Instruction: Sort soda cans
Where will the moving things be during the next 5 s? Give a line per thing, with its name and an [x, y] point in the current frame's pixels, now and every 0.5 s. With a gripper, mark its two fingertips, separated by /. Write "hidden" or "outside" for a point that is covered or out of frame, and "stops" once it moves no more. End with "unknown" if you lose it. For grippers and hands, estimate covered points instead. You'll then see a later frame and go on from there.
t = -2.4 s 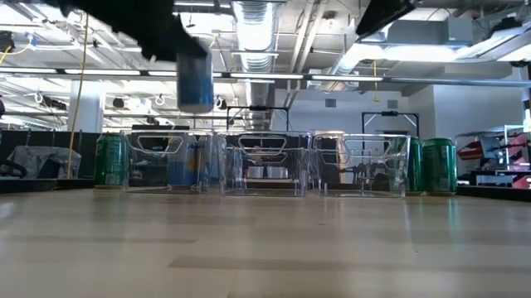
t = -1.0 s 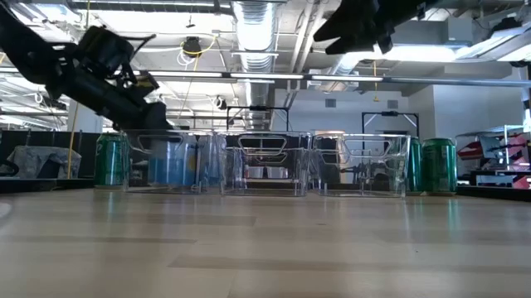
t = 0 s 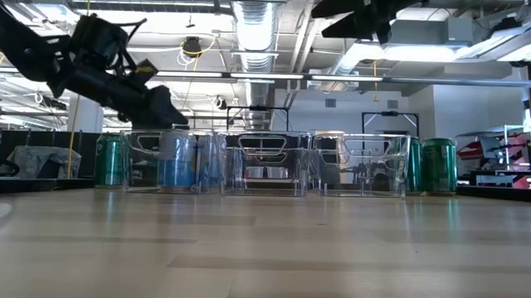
robot's left gripper: [172, 123]/[188, 122] [173, 89]/[181, 83] [173, 52]/[168, 33] [181, 48]/[176, 29] [134, 74]/[138, 48] [98, 40]/outside outside outside outside outside outside
robot's right gripper: [311, 15]/[323, 35] [308, 13]/[320, 34] [308, 15]/[319, 35] [290, 62]/[306, 76] [276, 17]/[282, 43] [297, 19]/[295, 47] [321, 41]/[313, 65] [322, 46]/[314, 68] [329, 48]/[319, 71] [335, 46]/[323, 70] [339, 49]/[325, 72]

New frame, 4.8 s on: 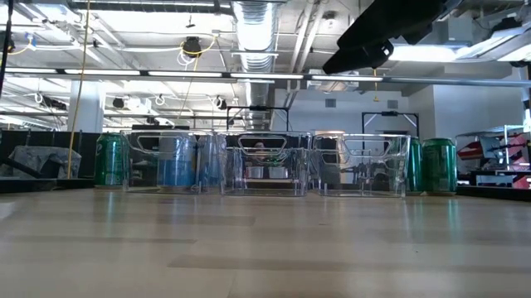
blue and white soda can: hidden hidden hidden hidden hidden hidden [7, 172] [36, 172] [113, 151] [216, 78] [279, 27]
robot's left gripper: outside outside outside outside outside outside outside outside [43, 210]/[52, 215] [177, 137]/[202, 117] [259, 82]/[291, 49]
robot's right gripper: [338, 48]/[325, 71] [339, 50]/[326, 73] [336, 52]/[324, 74] [336, 52]/[324, 74] [340, 58]/[327, 78] [340, 57]/[327, 78] [343, 61]/[329, 81] [347, 67]/[333, 86] [347, 48]/[332, 72] outside outside

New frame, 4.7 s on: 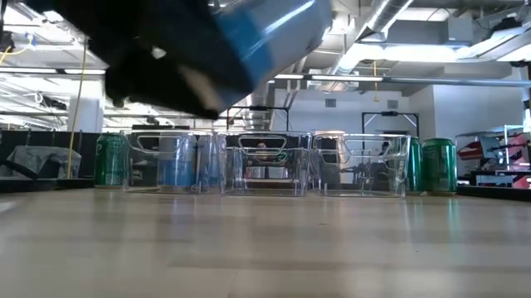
blue and white soda can: [259, 40] [292, 18] [284, 13] [275, 7] [267, 2] [223, 85] [211, 121] [207, 155] [204, 160] stops
robot's left gripper: [225, 110]/[255, 82] [263, 83]/[296, 51] [283, 55]/[318, 18] [285, 58]/[320, 23] [177, 5]/outside [161, 2]/outside [141, 26]/[157, 22] [130, 45]/[149, 42] [130, 45]/[149, 42] [131, 46]/[151, 43] [148, 46]/[167, 37]
robot's right gripper: outside outside outside/[300, 2] outside outside [223, 71]/[227, 76] [212, 105]/[215, 110] [212, 135]/[215, 139] [210, 132]/[213, 137] [215, 104]/[221, 115] [257, 41]/[258, 61]

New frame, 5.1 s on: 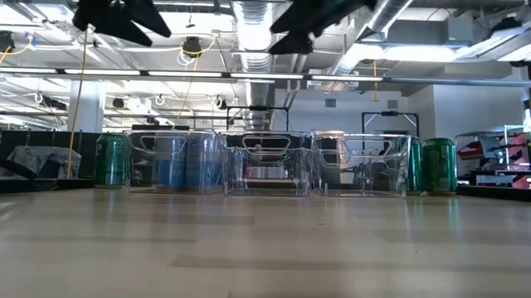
green soda can: [112, 161] [112, 161] [112, 161] [112, 161] [115, 161] [116, 161] [97, 142] [114, 133] [124, 150] [170, 148] [230, 118]
clear plastic bin: [174, 161] [174, 161] [174, 161] [174, 161] [174, 161] [174, 161] [174, 161] [185, 161] stops
clear plastic bin: [267, 164] [267, 164] [267, 164] [267, 164] [267, 164] [267, 164] [267, 164] [280, 164] stops
clear plastic bin: [361, 166] [361, 166] [361, 166] [361, 166] [361, 166] [361, 166] [361, 166] [373, 166] stops
robot's left gripper: [155, 43]/[172, 35] [147, 69]/[171, 65] [107, 98]/[141, 105] [94, 128]/[129, 133] [103, 143]/[136, 145] [105, 142]/[131, 145] [89, 121]/[116, 121] [112, 116]/[133, 107] [128, 128]/[148, 115] [164, 126]/[182, 105] [229, 85]/[243, 70]
robot's right gripper: [271, 31]/[270, 53] [315, 13]/[309, 42] [313, 26]/[307, 52] [313, 28]/[307, 55] [314, 30]/[307, 56] [315, 31]/[308, 58] [318, 32]/[310, 59] [325, 19]/[312, 52] [332, 27]/[319, 60] [367, 88]/[352, 111] [370, 31]/[337, 68]

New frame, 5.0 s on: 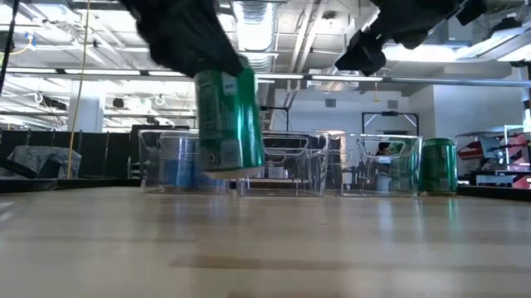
green soda can: [230, 118] [247, 137] [255, 148] [255, 150] [258, 150] [266, 150] [273, 138] [279, 107] [273, 110] [262, 150] [262, 163]
robot's left gripper: [229, 85]/[243, 70] [255, 95]/[276, 86] [253, 103]/[281, 92] [224, 69]/[244, 59] [205, 107]/[226, 113] [213, 112]/[236, 116] [190, 107]/[215, 114] [184, 103]/[210, 109] [186, 100]/[212, 107] [185, 106]/[210, 115] [187, 108]/[213, 117]
robot's right gripper: [370, 31]/[337, 68] [374, 27]/[334, 68] [352, 89]/[320, 118] [290, 69]/[279, 98] [261, 95]/[257, 116] [252, 124]/[249, 142] [266, 88]/[261, 107] [286, 23]/[287, 40] [261, 100]/[271, 107] [246, 136]/[257, 140] [247, 146]/[259, 150]

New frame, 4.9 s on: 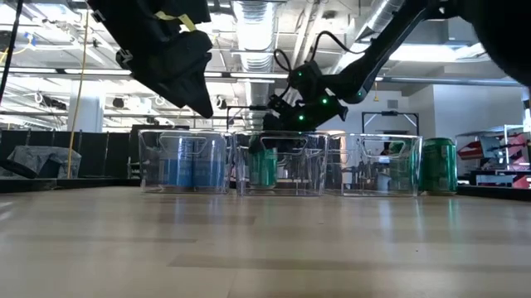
clear plastic bin: [373, 166] [373, 166] [373, 166] [373, 166] [373, 166] [373, 166] [373, 166] [364, 166] stops
robot's left gripper: [186, 107]/[212, 116] [187, 110]/[214, 120] [186, 105]/[219, 110] [186, 106]/[220, 109] [202, 103]/[238, 107] [216, 114]/[250, 118] [203, 125]/[236, 133] [198, 126]/[231, 135] [192, 127]/[224, 137] [192, 125]/[225, 136] [199, 96]/[231, 106]
robot's right gripper: [248, 149]/[259, 152] [245, 140]/[259, 145] [268, 81]/[277, 88] [334, 67]/[335, 80] [394, 103]/[401, 106] [436, 122]/[443, 119] [431, 141]/[437, 138] [412, 139]/[417, 138] [415, 139]/[419, 138] [412, 107]/[417, 108] [389, 98]/[395, 97]

